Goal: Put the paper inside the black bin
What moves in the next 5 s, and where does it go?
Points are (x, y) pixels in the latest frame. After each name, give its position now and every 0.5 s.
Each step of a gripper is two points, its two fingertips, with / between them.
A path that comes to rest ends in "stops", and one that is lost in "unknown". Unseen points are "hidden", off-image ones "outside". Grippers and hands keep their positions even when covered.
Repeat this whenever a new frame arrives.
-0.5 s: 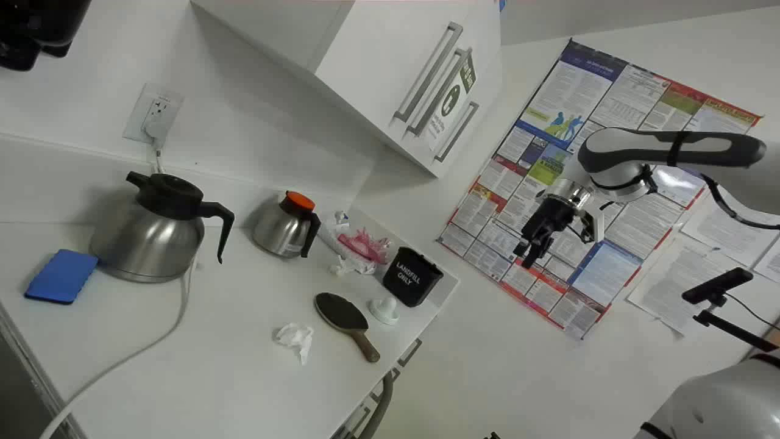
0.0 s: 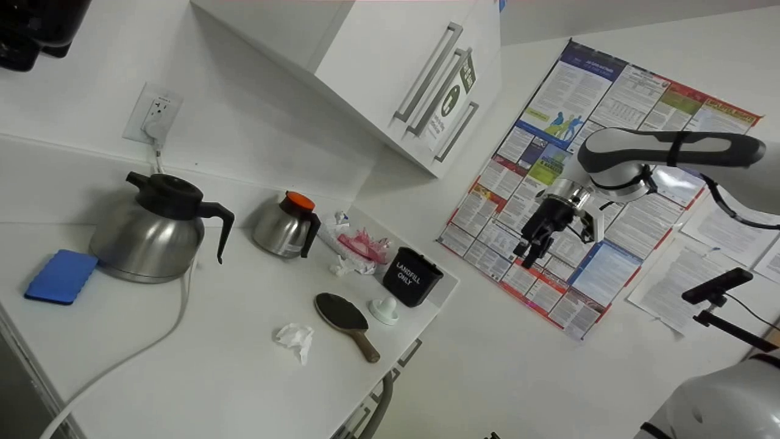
small crumpled white paper: (339, 268) (339, 268) (339, 268) (339, 268) (339, 268) (339, 268) (339, 268) (339, 268) (339, 268) (340, 261) (350, 247)
gripper: (523, 266)/(517, 255) (486, 253)/(472, 244) (440, 256)/(420, 249) (436, 255)/(416, 247) (419, 252)/(400, 246) (391, 250)/(371, 245) (371, 254)/(351, 249) (361, 259)/(341, 256) (353, 265)/(339, 263) (348, 264)/(345, 263) (356, 243)/(356, 243)

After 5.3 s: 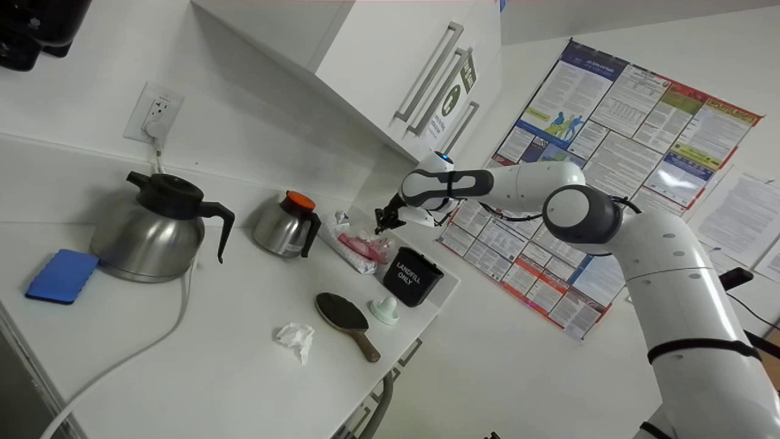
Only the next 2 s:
small crumpled white paper: (369, 234) (419, 233) (453, 254) hidden hidden
gripper: (377, 232)/(377, 232) (428, 231)/(428, 230) (460, 253)/(460, 253) (446, 256)/(446, 256) (441, 259)/(434, 253)

